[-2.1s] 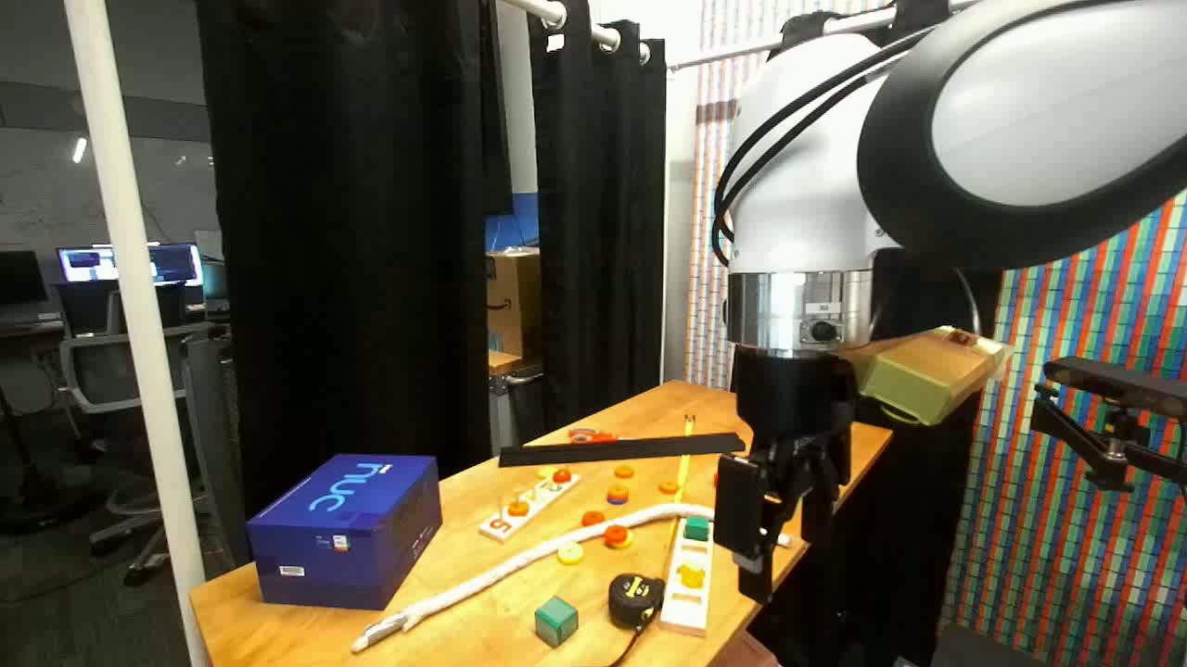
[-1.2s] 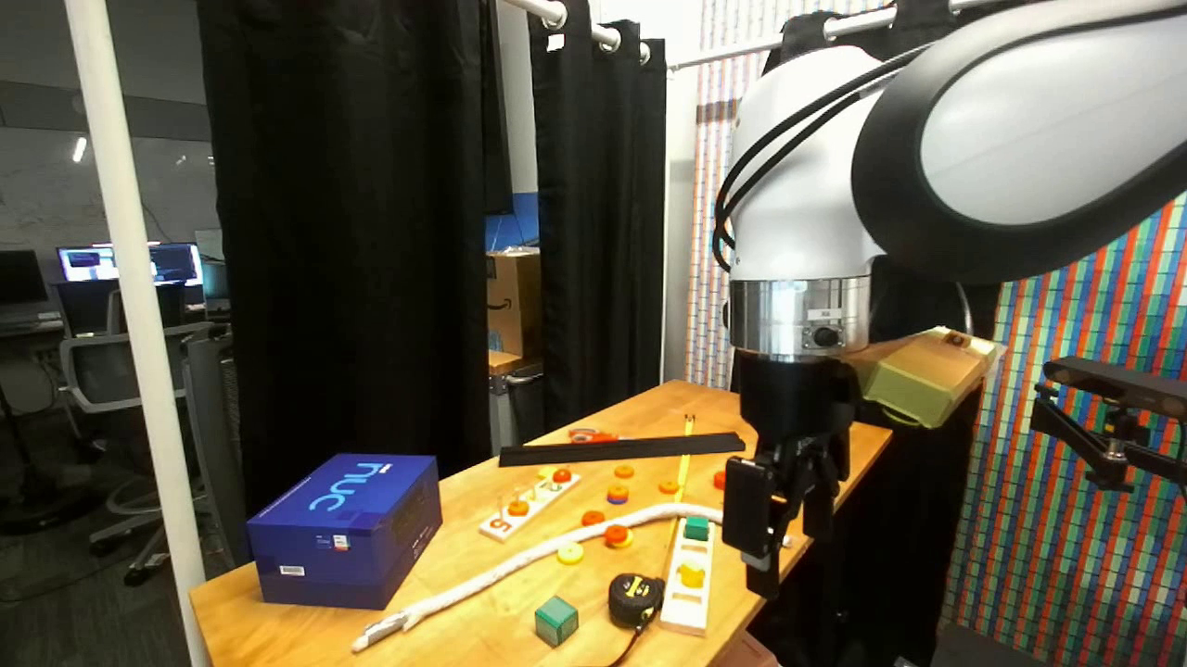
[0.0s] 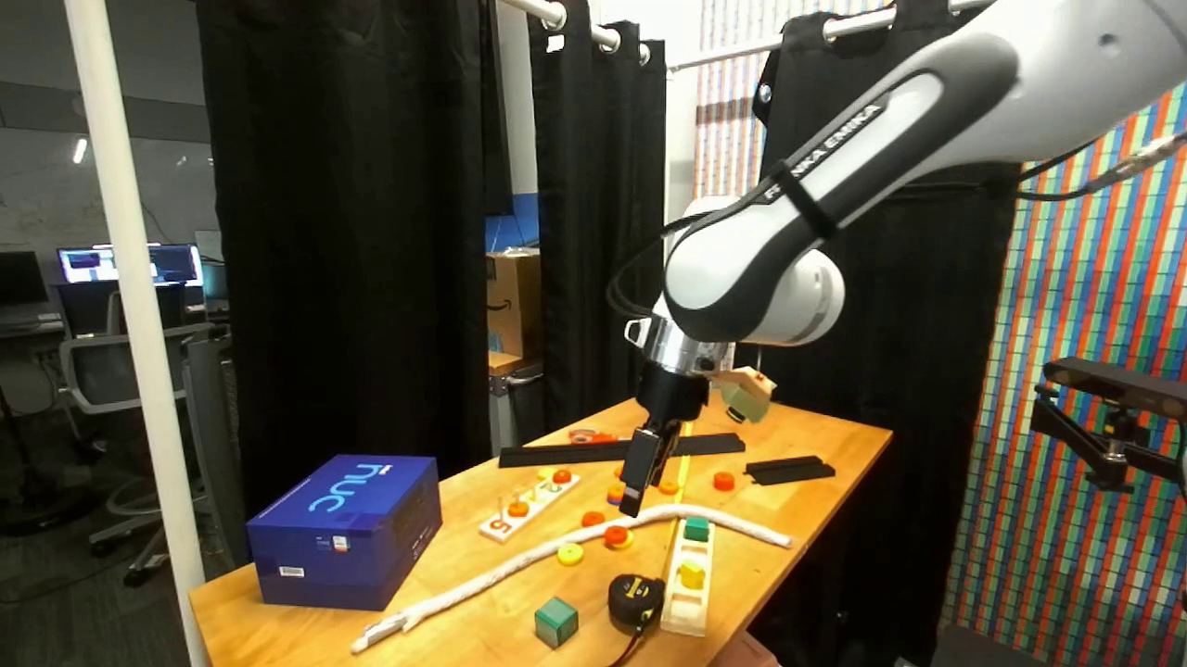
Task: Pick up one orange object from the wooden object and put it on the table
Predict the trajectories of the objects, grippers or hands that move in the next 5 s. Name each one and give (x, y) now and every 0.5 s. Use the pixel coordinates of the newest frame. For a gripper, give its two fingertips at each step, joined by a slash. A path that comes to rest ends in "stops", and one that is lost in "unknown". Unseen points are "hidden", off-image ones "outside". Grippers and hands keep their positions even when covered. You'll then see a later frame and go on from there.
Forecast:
gripper: (650, 483)/(630, 512) (596, 493)/(589, 521) (601, 469)/(609, 495) (608, 468)/(624, 496) (593, 474)/(610, 502) (576, 465)/(592, 493) (572, 468)/(588, 496) (568, 461)/(583, 488) stops

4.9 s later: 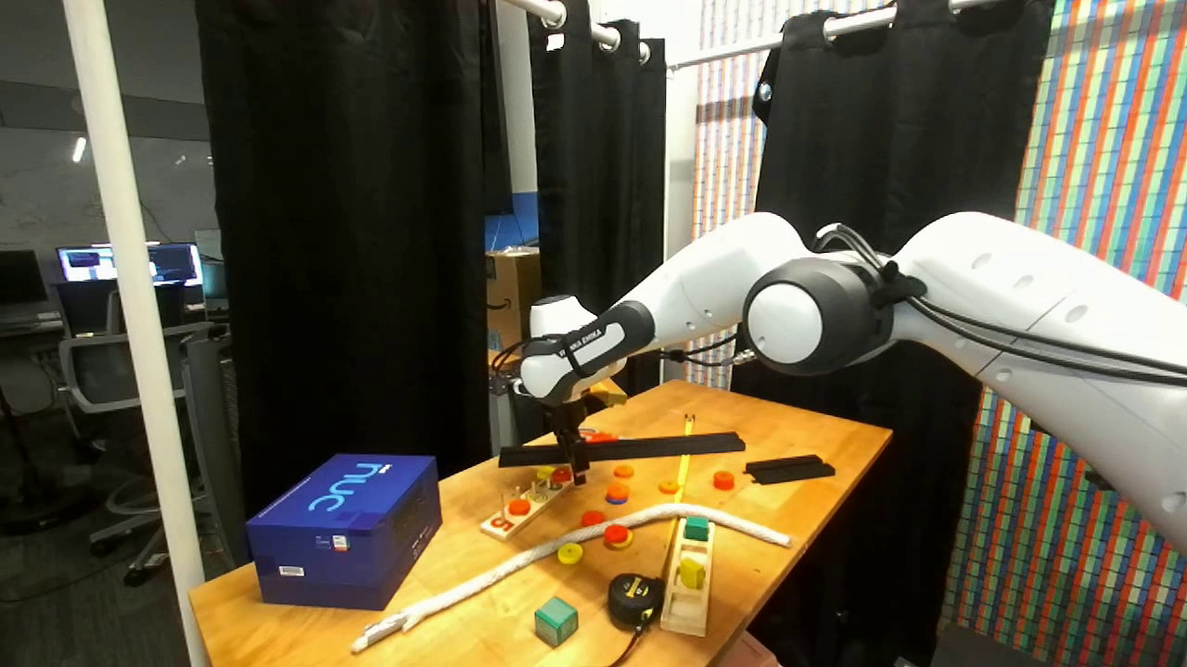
orange ring: (562, 476) (562, 476) (562, 476) (566, 477) (569, 465) (572, 452) (583, 451) (593, 457) (595, 463) stops
gripper: (569, 459)/(583, 482) (563, 458)/(575, 481) (567, 471)/(573, 483) (568, 473)/(573, 483) (561, 463)/(566, 472) (571, 447)/(575, 456) (590, 444)/(594, 453) (599, 454)/(602, 462) (603, 457)/(607, 467) (602, 451)/(610, 468) (582, 406)/(581, 423)

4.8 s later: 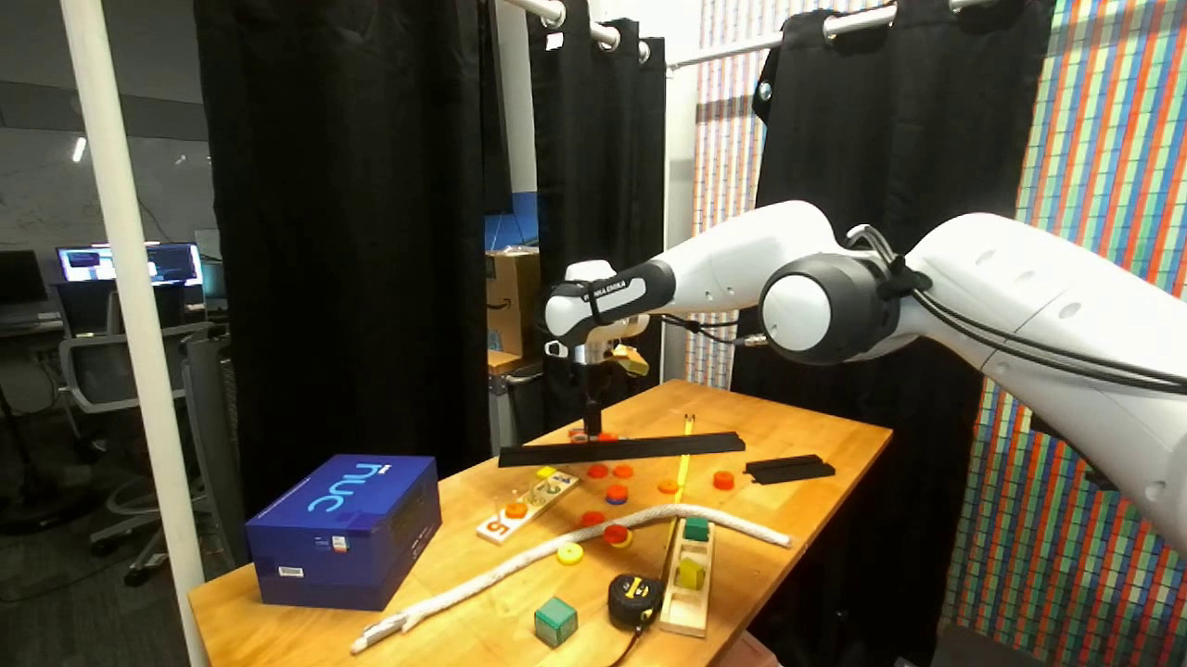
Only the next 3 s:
gripper: (592, 432)/(596, 450) (580, 370)/(568, 387) (621, 323)/(592, 335) (683, 294)/(641, 302) (771, 318)/(720, 324) (866, 352)/(823, 362) (891, 378)/(868, 393)

